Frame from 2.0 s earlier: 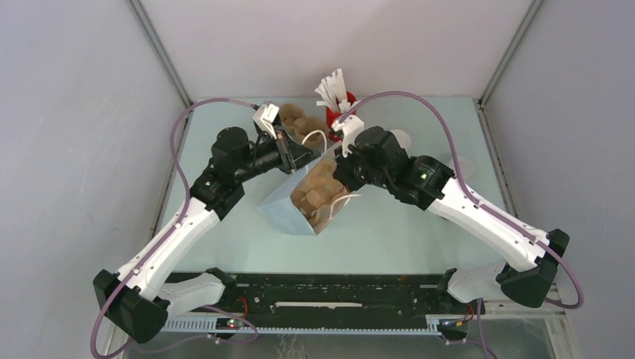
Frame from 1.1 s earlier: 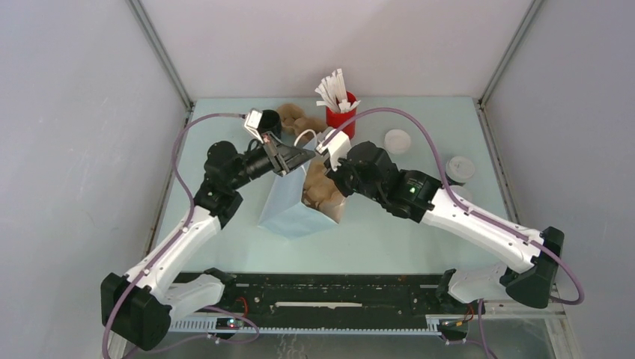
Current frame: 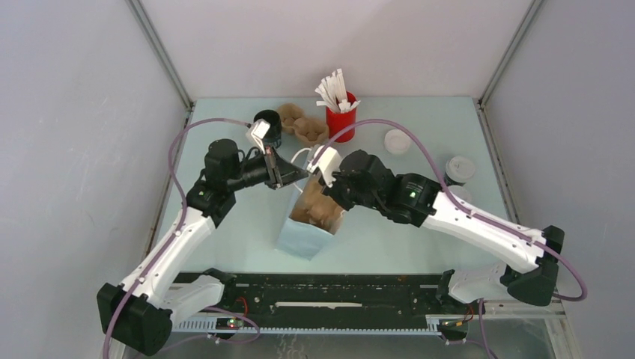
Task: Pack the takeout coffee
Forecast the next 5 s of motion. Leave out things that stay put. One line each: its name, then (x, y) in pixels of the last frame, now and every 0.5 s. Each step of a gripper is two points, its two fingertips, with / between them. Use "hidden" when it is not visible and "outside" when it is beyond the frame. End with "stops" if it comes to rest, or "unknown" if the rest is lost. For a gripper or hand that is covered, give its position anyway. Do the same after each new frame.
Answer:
light blue paper bag: (311, 208) (306, 210) (303, 210) (305, 210) (306, 209) (307, 207) (309, 206) (315, 201) (320, 197) (320, 186) (319, 176)
brown pulp cup carrier: (319, 204) (309, 209) (307, 209) (309, 206) (310, 203) (310, 203) (311, 203) (316, 201) (320, 199) (323, 192) (321, 183)
robot's left gripper: (307, 173)/(307, 173) (294, 176)/(294, 176) (293, 176)/(293, 176) (291, 176)/(291, 176) (288, 175)/(288, 175) (289, 176)/(289, 176) (288, 175)/(288, 175) (281, 158)/(281, 158) (290, 163)/(290, 163) (293, 168)/(293, 168) (287, 155)/(287, 155)
robot's right gripper: (328, 189)/(328, 189) (312, 198)/(312, 198) (309, 198)/(309, 198) (309, 200)/(313, 192) (308, 143)/(336, 120) (333, 157)/(365, 152) (338, 180)/(340, 180) (353, 173)/(353, 173) (343, 170)/(343, 170) (349, 173)/(349, 173) (340, 158)/(340, 158)

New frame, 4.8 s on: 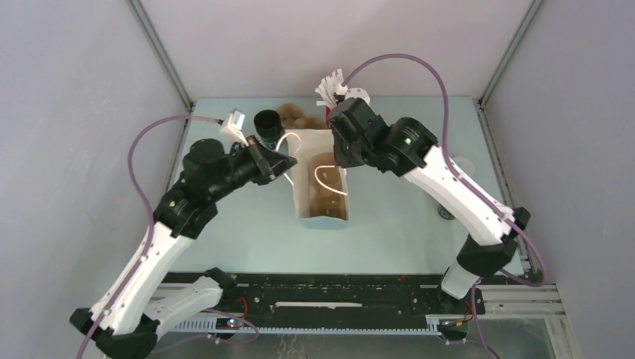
light blue paper bag: (319, 178) (318, 171) (317, 182) (328, 200) (322, 193) (323, 189) (335, 195) (329, 200) (327, 203) (330, 206) (322, 197)
brown pulp cup carrier: (325, 186) (313, 176) (322, 190) (333, 200) (326, 201) (323, 199) (327, 200) (330, 202) (331, 207) (331, 213) (321, 206)
robot's left gripper: (296, 160)/(296, 160) (285, 156)/(285, 156) (295, 169)/(295, 169) (290, 172)/(290, 172) (282, 151)/(282, 151) (290, 171)/(291, 170) (238, 161)/(261, 153) (270, 164)/(292, 164) (274, 170)/(294, 174) (294, 171)/(302, 174) (287, 168)/(287, 168)
robot's right gripper: (338, 156)/(338, 156) (344, 153)/(344, 153) (338, 156)/(338, 156) (357, 173)/(357, 173) (350, 163)/(350, 163) (341, 159)/(341, 159) (336, 159)/(336, 159) (320, 176)/(320, 176) (323, 174)/(323, 174) (327, 174)/(327, 174) (355, 135)/(379, 127)

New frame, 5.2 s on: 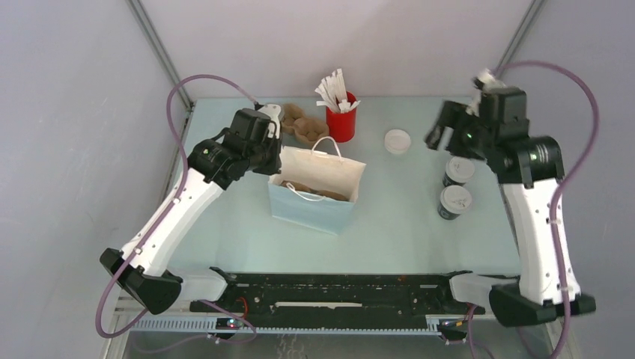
light blue paper bag: (315, 189) (310, 189) (308, 188) (308, 188) (308, 188) (308, 188) (307, 188) (307, 188) (297, 191) stops
brown pulp cup carrier: (313, 196) (304, 196) (300, 195) (300, 195) (300, 195) (300, 195) (300, 195) (299, 195) (291, 189) stops
black coffee cup with white lid: (453, 202) (453, 202) (453, 202) (453, 202) (453, 202) (454, 202) (453, 200) (436, 189) (387, 168) (318, 191) (304, 204)
robot's left gripper: (280, 164)/(280, 164) (274, 162)/(274, 162) (273, 162)/(273, 162) stops
robot's right gripper: (424, 138)/(454, 144) (449, 186)/(477, 201) (450, 187)/(478, 200) (444, 192)/(471, 204) (444, 194)/(470, 205) (446, 193)/(473, 204) (447, 193)/(472, 203) (437, 183)/(462, 191) (390, 167)/(412, 159) (327, 202)/(340, 177) (304, 211)/(327, 191)

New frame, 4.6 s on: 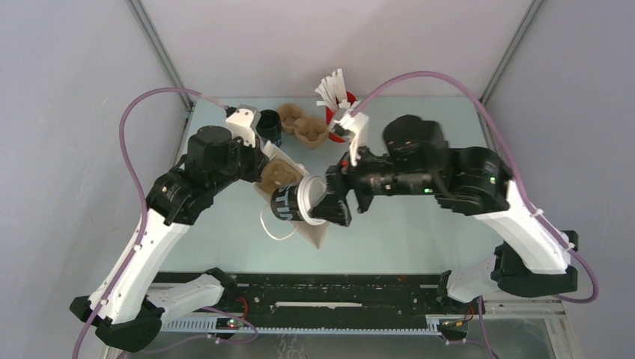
light blue paper bag: (296, 193) (300, 196) (304, 198) (305, 202) (306, 204) (309, 206) (310, 207) (311, 208) (311, 208) (311, 201) (309, 194)
brown pulp cup carrier: (292, 187) (295, 192) (298, 196) hidden hidden hidden hidden hidden hidden (306, 206) (303, 203)
black coffee cup with white lid: (300, 201) (305, 205) (310, 209) hidden hidden hidden hidden hidden hidden hidden hidden
robot's left gripper: (268, 158)/(268, 158) (269, 161)/(269, 161) (274, 163)/(274, 163) (279, 168)/(279, 168) (281, 176)/(281, 176) (282, 182)/(282, 182) (280, 182)/(280, 182) (279, 184)/(279, 184) (279, 184)/(279, 184) (279, 189)/(279, 189) (275, 189)/(275, 189)
robot's right gripper: (312, 211)/(328, 186) (310, 210)/(335, 190) (314, 215)/(335, 192) (308, 220)/(321, 194) (314, 224)/(326, 198) (319, 221)/(330, 196) (323, 219)/(331, 194) (329, 224)/(338, 199) (328, 219)/(337, 195) (328, 214)/(338, 191) (324, 213)/(333, 190)

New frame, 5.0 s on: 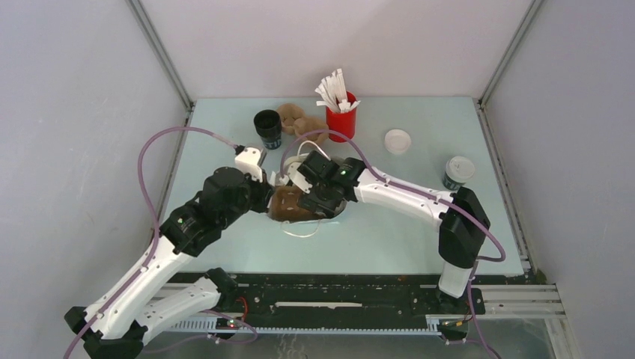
light blue paper bag: (309, 193) (305, 191) (303, 191) (303, 191) (303, 191) (303, 191) (302, 192) (302, 194) (302, 194) (302, 193) (313, 181)
brown pulp cup carrier: (303, 203) (300, 205) (300, 204) (301, 204) (301, 204) (301, 204) (302, 204) (302, 204) (302, 204) hidden (319, 185)
robot's left gripper: (275, 188)/(275, 188) (268, 187)/(268, 187) (267, 186)/(267, 186) (267, 186)/(267, 186) (267, 186)/(267, 186) (267, 186)/(267, 186) (267, 186)/(267, 186) (266, 186)/(266, 186) (267, 187)/(267, 187) (267, 185)/(267, 185) (266, 173)/(266, 173)
robot's right gripper: (324, 213)/(333, 190) (318, 215)/(327, 193) (316, 214)/(326, 192) (310, 212)/(323, 187) (307, 210)/(322, 184) (307, 208)/(320, 186) (312, 199)/(319, 186) (314, 199)/(319, 190) (321, 207)/(326, 198) (306, 184)/(314, 173) (307, 174)/(326, 157)

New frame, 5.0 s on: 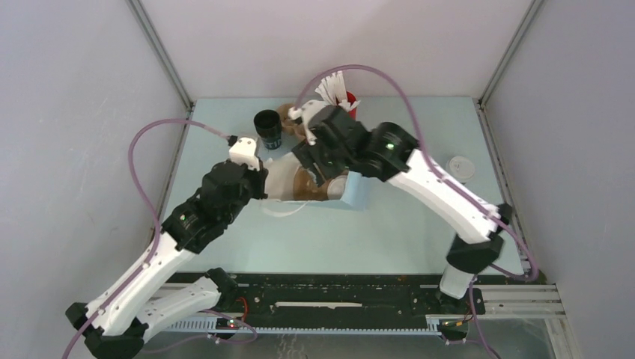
light blue paper bag: (314, 181) (307, 188) (304, 190) (308, 185) (308, 185) (307, 185) (307, 185) (307, 185) (306, 185) (310, 187) (305, 198)
brown pulp cup carrier: (319, 185) (310, 192) (304, 195) (305, 195) (305, 196) (305, 196) (305, 196) (305, 196) (304, 196) stops
black coffee cup with white lid: (336, 187) (327, 199) (322, 202) (324, 194) (323, 194) (323, 194) (323, 194) (323, 194) (323, 194) (327, 195) (321, 208)
black coffee cup with white lid: (457, 173) (457, 173) (457, 173) (457, 173) (457, 173) (457, 173) (457, 173) (457, 173) (444, 162) (377, 153) (322, 181)
robot's left gripper: (266, 170)/(266, 170) (268, 161)/(268, 161) (265, 178)/(265, 178) (267, 182)/(267, 182) (268, 184)/(268, 184) (268, 184)/(268, 184) (268, 184)/(268, 184) (268, 184)/(268, 184) (268, 184)/(268, 184) (271, 179)/(271, 179) (276, 164)/(276, 164)
robot's right gripper: (311, 173)/(331, 156) (306, 206)/(324, 183) (287, 220)/(304, 197) (421, 121)/(454, 127) (449, 163)/(476, 173) (451, 162)/(478, 172) (451, 162)/(477, 171) (451, 163)/(476, 171) (446, 159)/(469, 165) (371, 148)/(393, 140) (331, 190)/(347, 165)

